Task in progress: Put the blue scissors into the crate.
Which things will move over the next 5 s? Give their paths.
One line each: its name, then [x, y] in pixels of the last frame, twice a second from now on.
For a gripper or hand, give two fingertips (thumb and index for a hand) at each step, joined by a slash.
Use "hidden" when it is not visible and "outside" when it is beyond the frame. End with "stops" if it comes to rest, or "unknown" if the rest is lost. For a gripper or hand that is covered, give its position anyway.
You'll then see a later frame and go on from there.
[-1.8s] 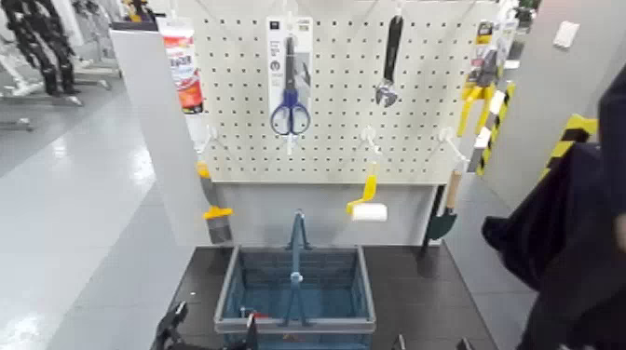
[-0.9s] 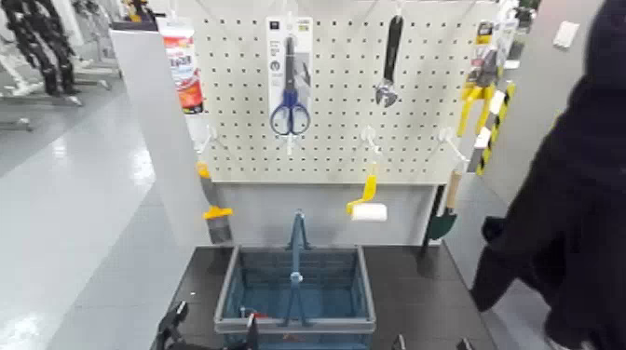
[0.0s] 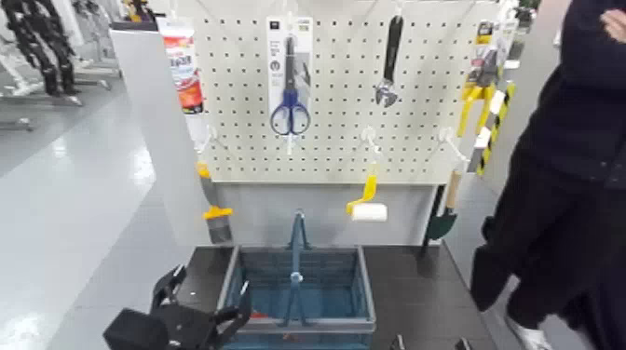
robot's left gripper: [185, 272]/[248, 289] [189, 234]/[247, 252] [193, 197]/[245, 214] [186, 168]/[235, 185] [199, 141]/[245, 158] [218, 114]/[260, 133] [236, 95]/[273, 115] [253, 85]/[286, 105] [264, 77]/[295, 98] [278, 75]/[292, 85] [284, 75]/[285, 76]
robot's right gripper: [396, 343]/[460, 345] [395, 343]/[459, 345] [396, 341]/[459, 344] [395, 340]/[458, 343] [395, 339]/[458, 341] [394, 337]/[457, 339] [393, 335]/[456, 337] stops

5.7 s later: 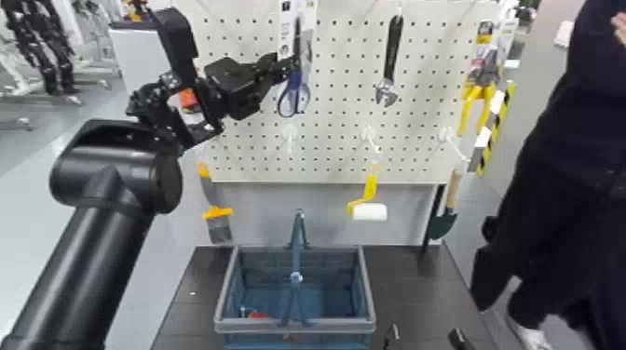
blue scissors on white card: [296, 53] [300, 52] [301, 70] [299, 112] [290, 160] [283, 199] [279, 224] [278, 241] [277, 255] [277, 265] [283, 273]
robot's left gripper: [291, 60]/[292, 61] [295, 55]/[296, 56] [297, 74]/[298, 75] [292, 120]/[293, 121] [285, 163]/[286, 163] [279, 203]/[279, 203] [275, 224]/[276, 224] [274, 243]/[275, 243] [274, 254]/[275, 255] [272, 260]/[274, 262] [258, 254]/[278, 267]

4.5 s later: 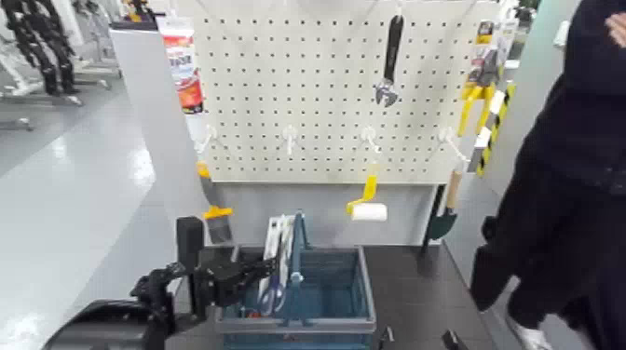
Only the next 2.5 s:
hand on the right: [618, 12]/[606, 15] [618, 13]/[606, 16] [613, 22]/[599, 28] [587, 62]/[570, 70] [534, 145]/[512, 156] [480, 229]/[453, 241]
robot's left gripper: [272, 260]/[274, 262] [258, 254]/[278, 267] [237, 240]/[271, 261] [201, 241]/[248, 261] [184, 296]/[239, 313] [181, 311]/[239, 329]
robot's right gripper: [386, 336]/[447, 336] [386, 336]/[447, 336] [386, 336]/[447, 336] [387, 338]/[449, 338] [395, 345]/[458, 346] [394, 346]/[457, 346]

